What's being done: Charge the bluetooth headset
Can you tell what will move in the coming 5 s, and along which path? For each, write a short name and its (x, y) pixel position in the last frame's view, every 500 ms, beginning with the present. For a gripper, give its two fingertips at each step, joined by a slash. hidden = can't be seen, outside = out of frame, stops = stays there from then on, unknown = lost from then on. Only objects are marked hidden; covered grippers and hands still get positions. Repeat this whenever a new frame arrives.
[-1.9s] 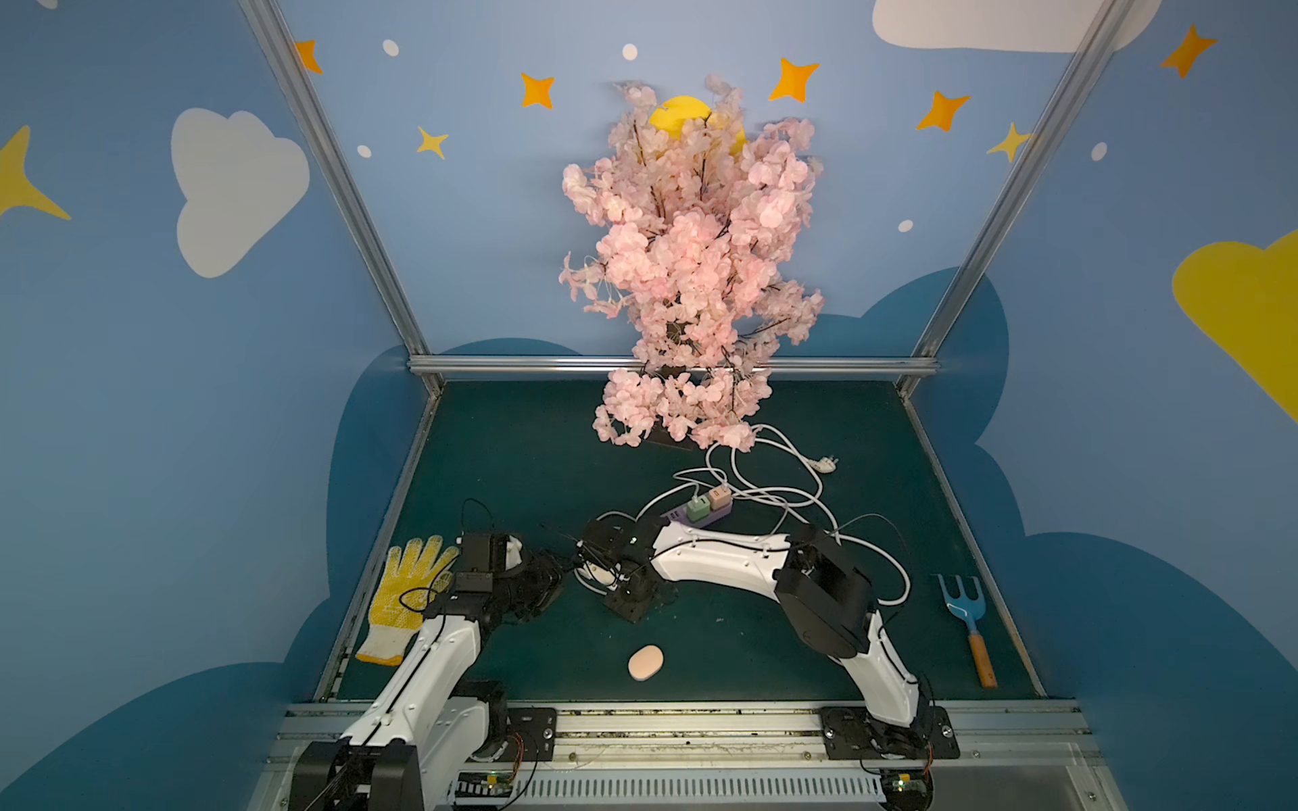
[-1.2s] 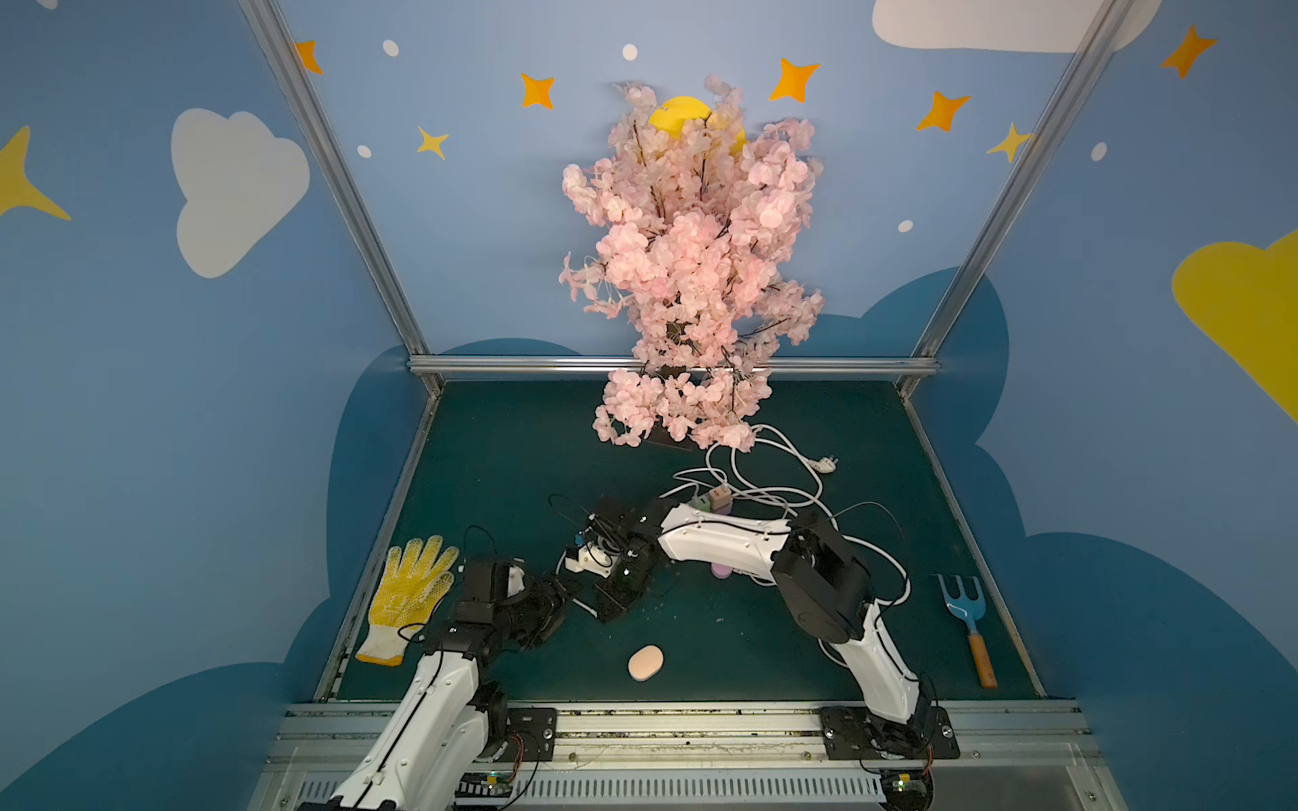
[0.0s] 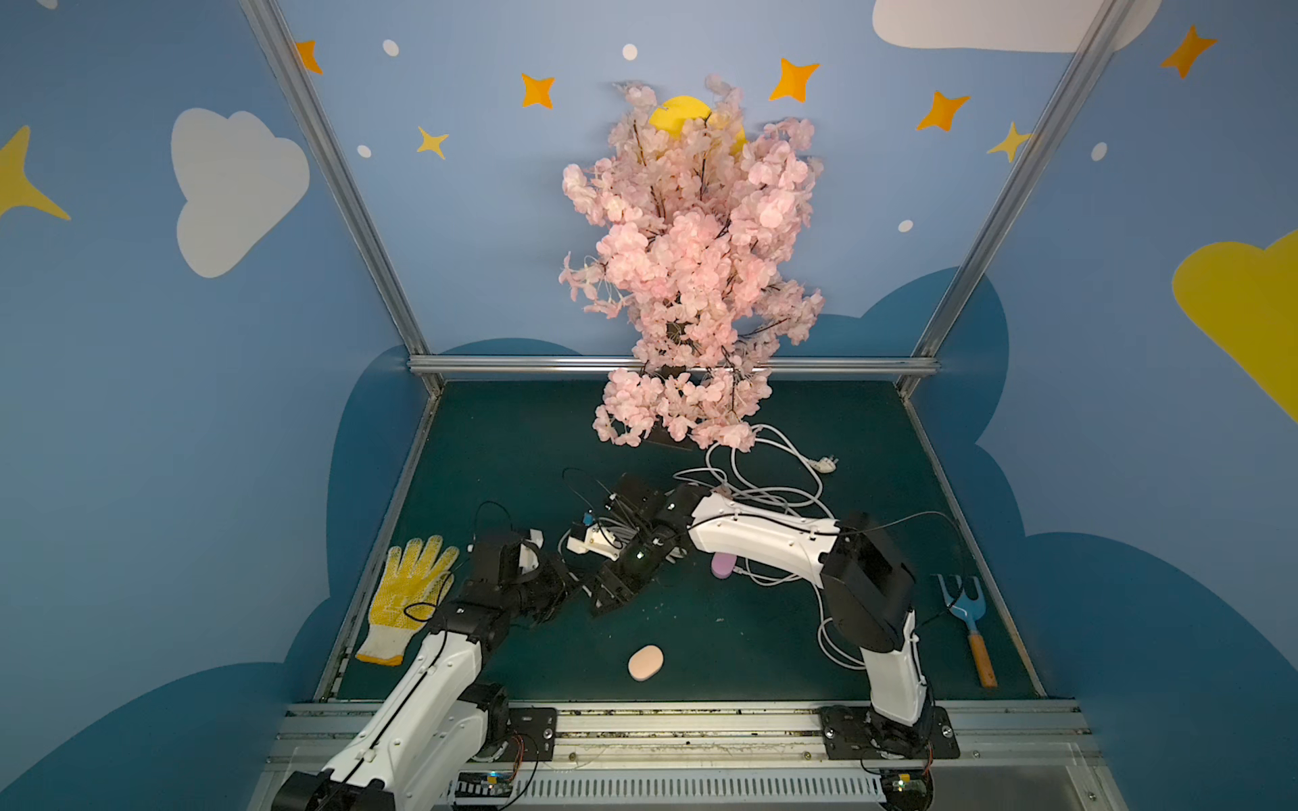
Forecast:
white charging cable: (625, 541) (631, 537) (634, 537) (635, 537) (636, 537) (637, 535) (638, 532) (640, 529) stops
left gripper: (582, 574)/(572, 592) (594, 537)/(592, 549) (603, 539)/(601, 549) (606, 536)/(604, 549) (613, 526)/(612, 541) (610, 530)/(612, 542) (606, 536)/(609, 545) (608, 527)/(610, 535) (610, 510)/(612, 518) (621, 504)/(623, 512) (630, 499)/(632, 508)
right gripper: (586, 602)/(598, 614) (600, 570)/(610, 580) (605, 553)/(614, 563) (606, 553)/(614, 563) (601, 562)/(609, 570) (593, 543)/(600, 552) (583, 515)/(589, 526) (588, 503)/(594, 514) (605, 496)/(609, 506) (610, 487)/(614, 497) (615, 482)/(619, 493)

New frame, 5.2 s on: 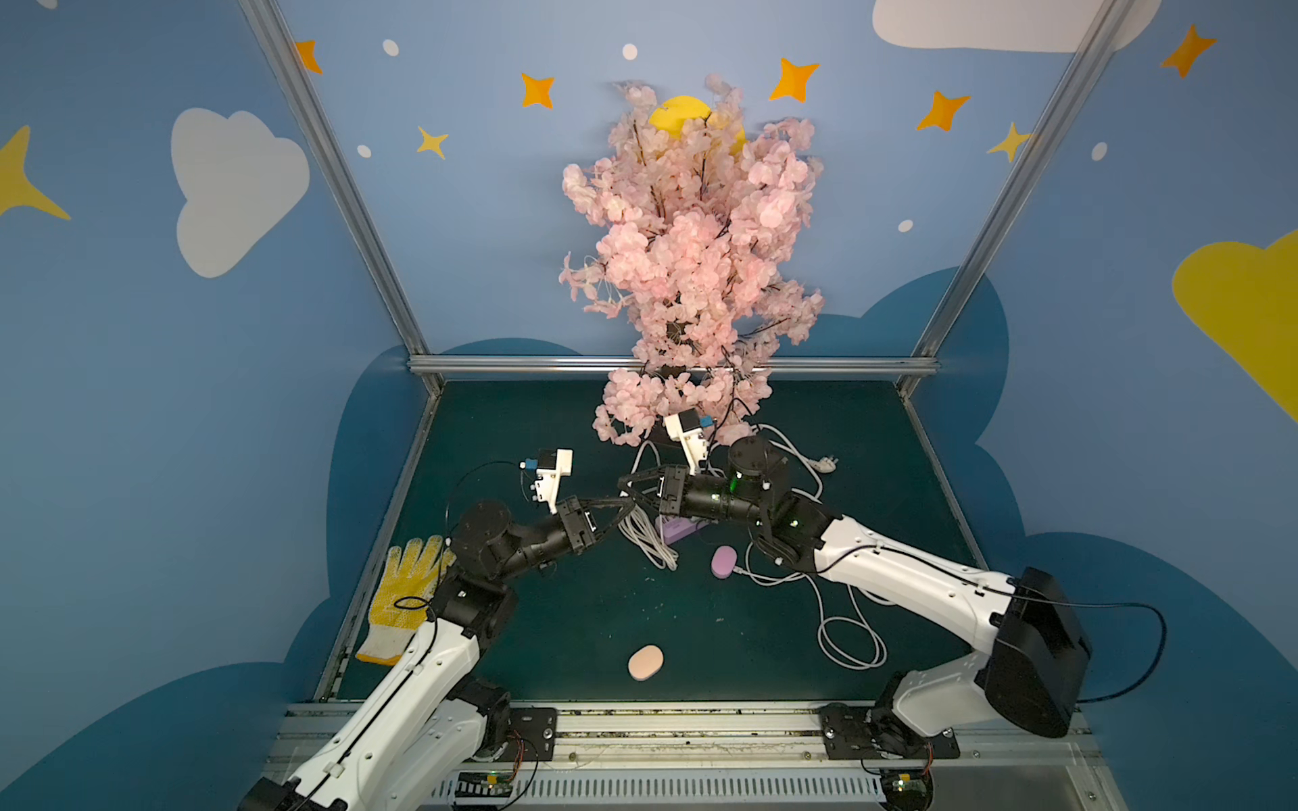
left gripper: (633, 497)/(635, 507) (640, 500)/(640, 512) (647, 508)/(647, 520) (649, 514)/(649, 526) (650, 521)/(650, 530) (640, 541)/(639, 548) (621, 556)/(618, 564) (604, 546)/(600, 555) (606, 547)/(600, 560) (617, 573)/(610, 590) (627, 599)/(619, 620)
right gripper: (619, 481)/(623, 493) (630, 486)/(634, 498) (635, 495)/(639, 506) (637, 496)/(641, 506) (644, 505)/(648, 514) (667, 562)/(671, 570) (669, 660)/(677, 667) (665, 682)/(673, 688) (656, 654)/(664, 660) (663, 617)/(671, 624) (669, 580)/(678, 587)

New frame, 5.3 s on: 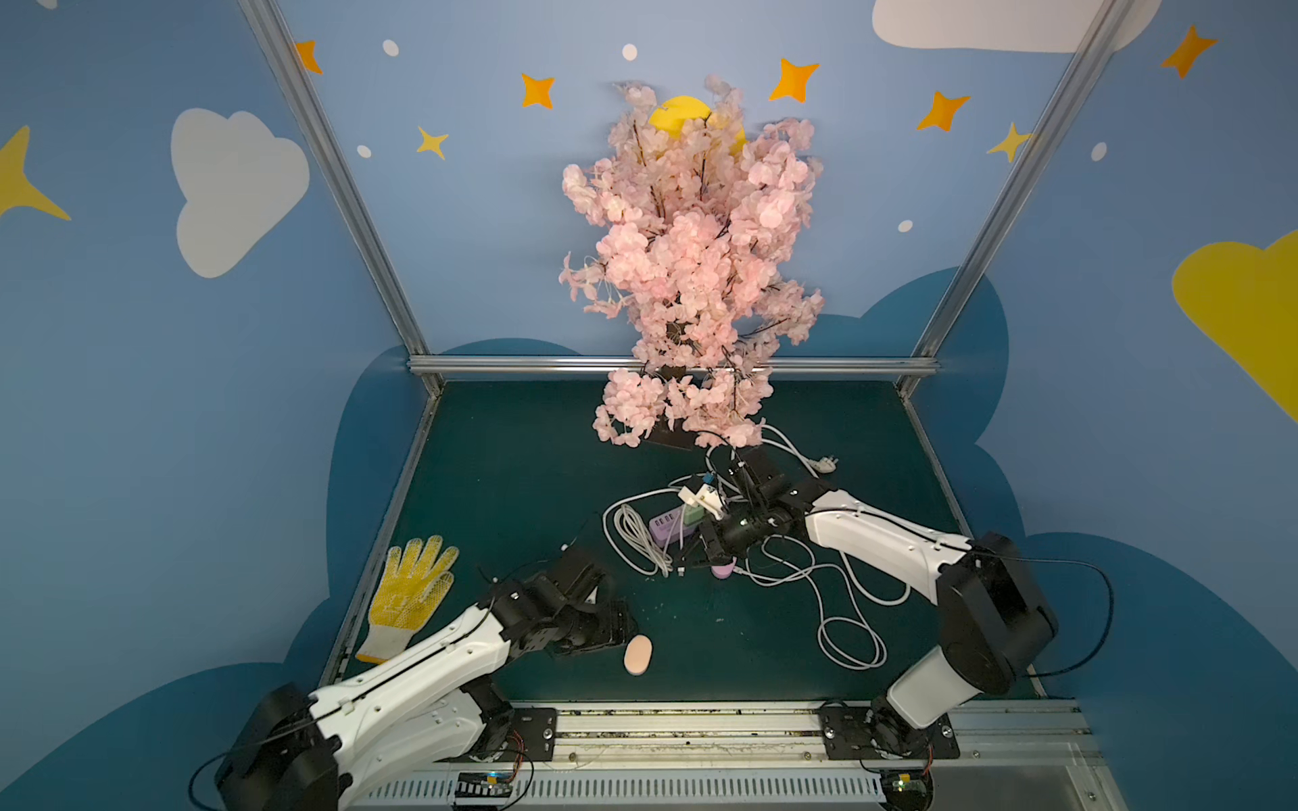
pink earbud case: (639, 655) (639, 655) (639, 655) (637, 657) (643, 654) (647, 610) (650, 557) (651, 527) (652, 511) (653, 501) (653, 495)
left gripper: (633, 614)/(625, 639) (642, 632)/(624, 642) (651, 649)/(623, 646) (651, 658)/(623, 650) (658, 654)/(629, 648) (658, 603)/(636, 609) (657, 542)/(642, 562) (656, 508)/(643, 535) (656, 492)/(642, 519) (657, 481)/(643, 509) (657, 476)/(643, 503)
right gripper: (673, 558)/(681, 566) (678, 556)/(686, 564) (683, 554)/(691, 562) (684, 554)/(692, 562) (684, 554)/(692, 562) (678, 534)/(684, 542) (672, 510)/(675, 518) (667, 487)/(669, 496) (663, 476)/(665, 484) stops

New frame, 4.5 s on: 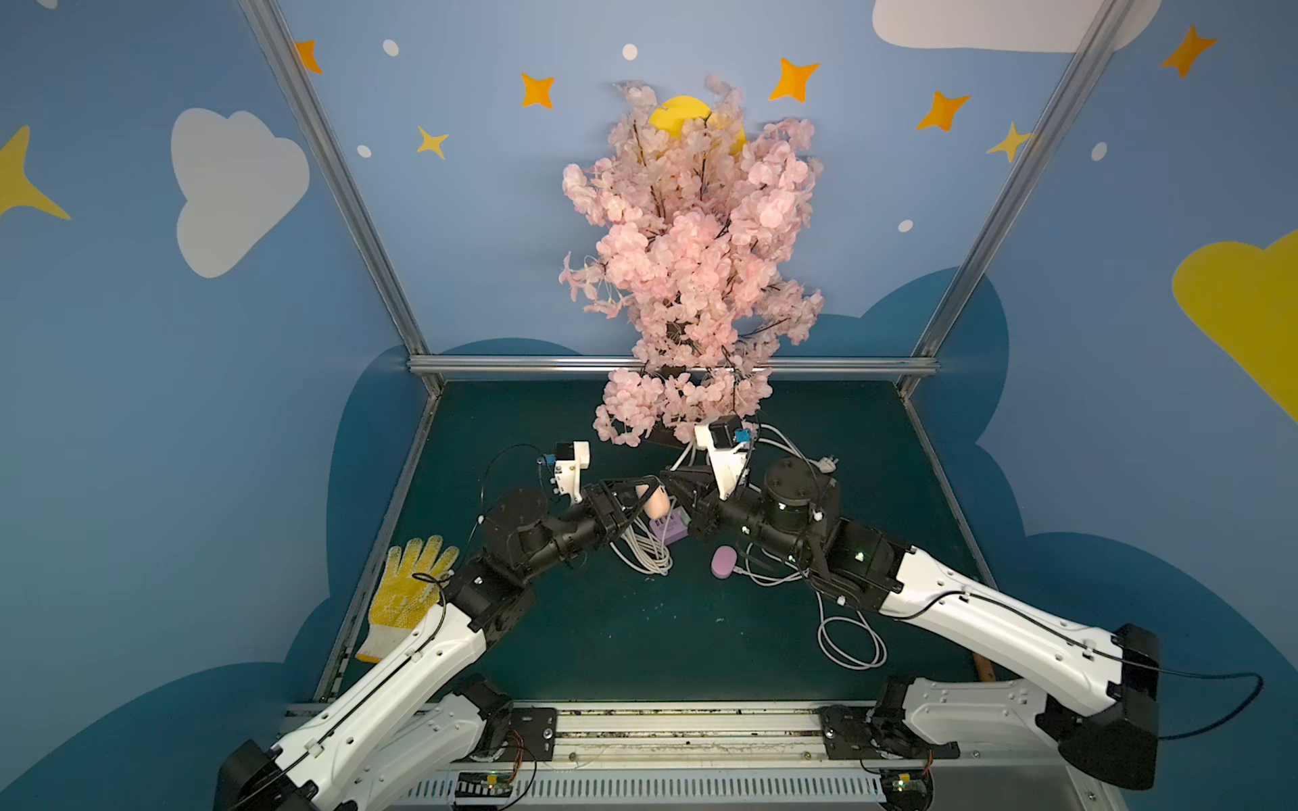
pink earbud case: (653, 501) (653, 495) (653, 482) stops
left gripper: (657, 481)/(643, 509) (657, 476)/(643, 503) (653, 464)/(643, 490) (648, 454)/(642, 481) stops

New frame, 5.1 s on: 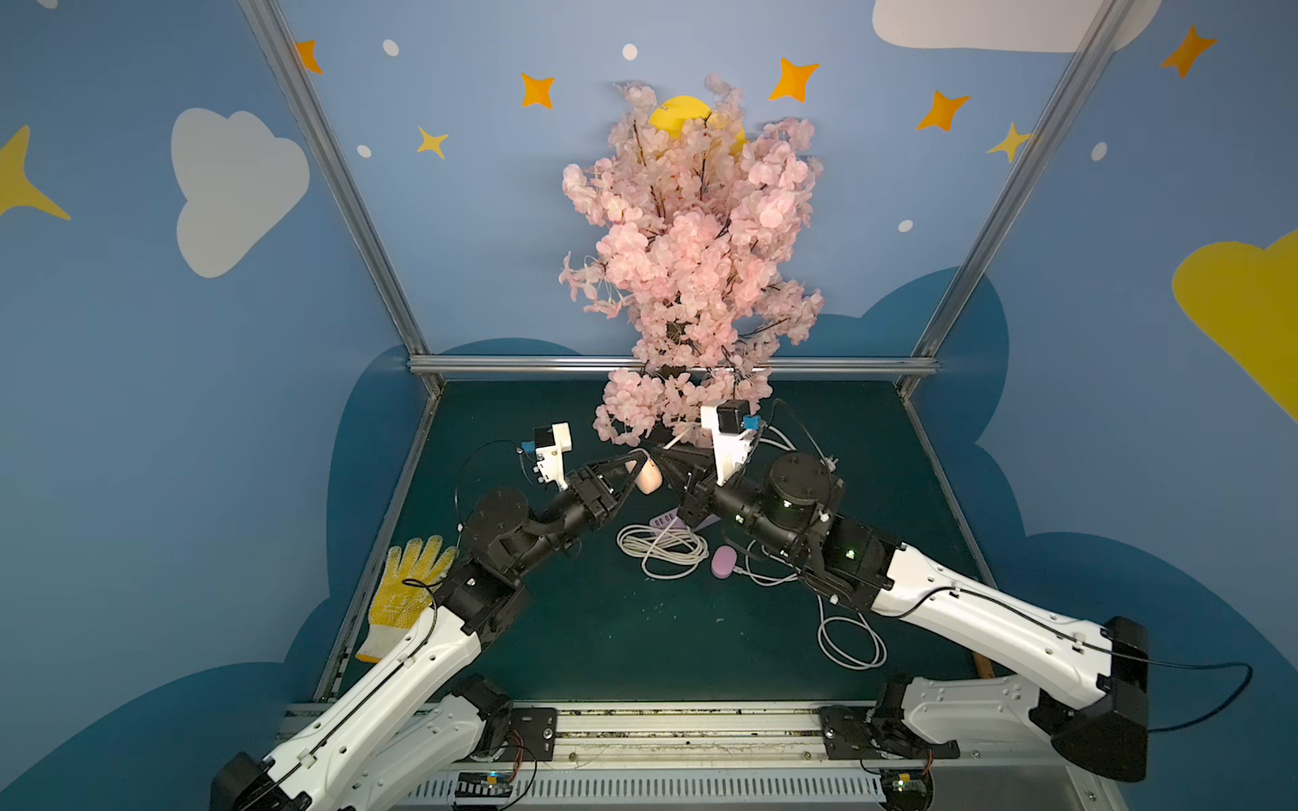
pink earbud case: (647, 476) (641, 473) (635, 472) (633, 477) (626, 472) (618, 459) (611, 448) (607, 446) (612, 449) (622, 462) (629, 461)
left gripper: (643, 456)/(637, 485) (637, 453)/(631, 481) (632, 451)/(625, 480) (632, 457)/(623, 485) (623, 453)/(618, 482) (616, 439)/(610, 469) (609, 429)/(604, 460) (605, 428)/(601, 458) (612, 429)/(606, 460) (621, 442)/(615, 471) (626, 441)/(619, 471)
right gripper: (653, 448)/(653, 456) (647, 446)/(647, 454) (641, 445)/(641, 453) (638, 452)/(638, 460) (634, 448)/(634, 456) (625, 433)/(625, 441) (617, 423)/(617, 431) (613, 421)/(613, 429) (617, 427)/(617, 437) (625, 443)/(626, 455) (632, 465)/(627, 479)

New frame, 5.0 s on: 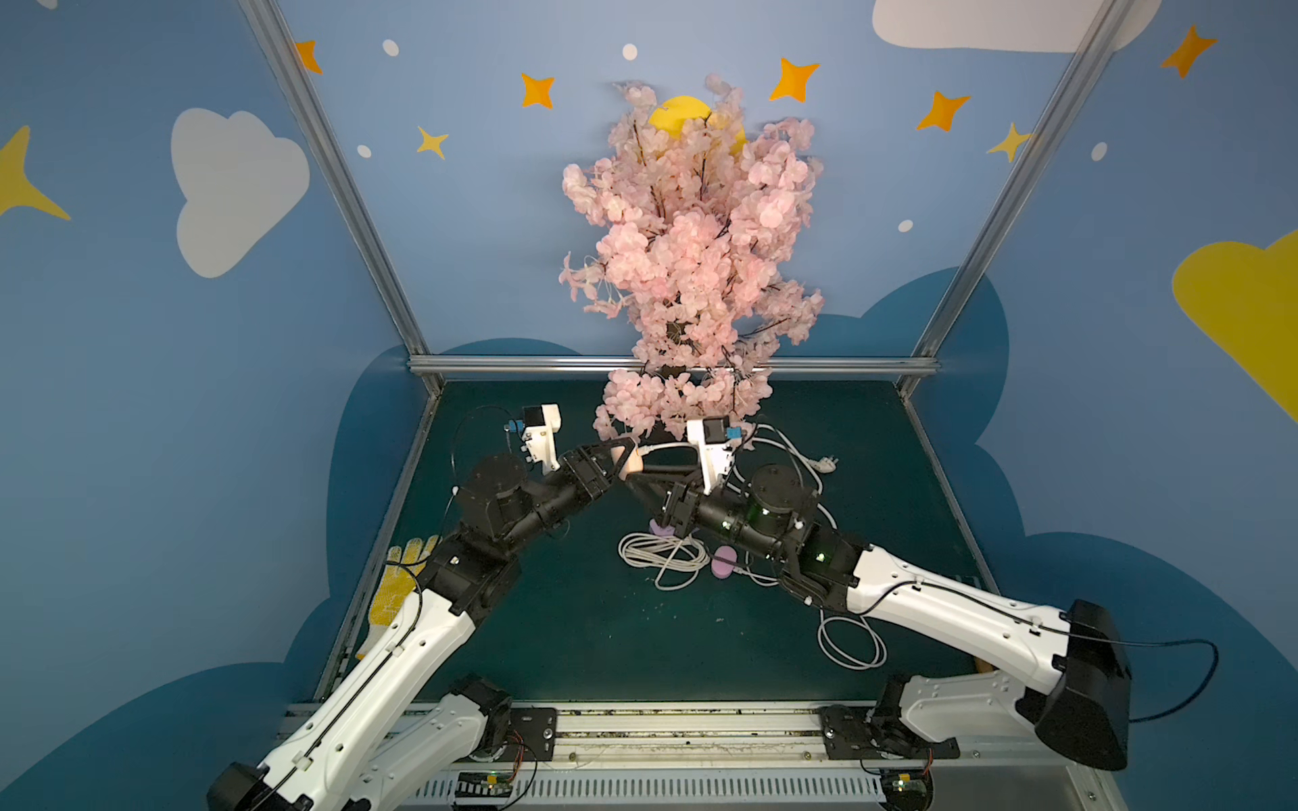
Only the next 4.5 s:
pink earbud case: (629, 460) (635, 453) (626, 454) (614, 478) (601, 506) (588, 520) stops
left gripper: (627, 440)/(619, 470) (635, 431)/(624, 463) (629, 431)/(618, 464) (620, 457)/(610, 491) (609, 486)/(599, 521) (594, 500)/(586, 536) stops
right gripper: (633, 466)/(627, 481) (633, 521)/(633, 538) (641, 541)/(643, 557) (675, 500)/(677, 512) (653, 493)/(656, 504) (625, 501)/(630, 514) (610, 519)/(618, 533) stops

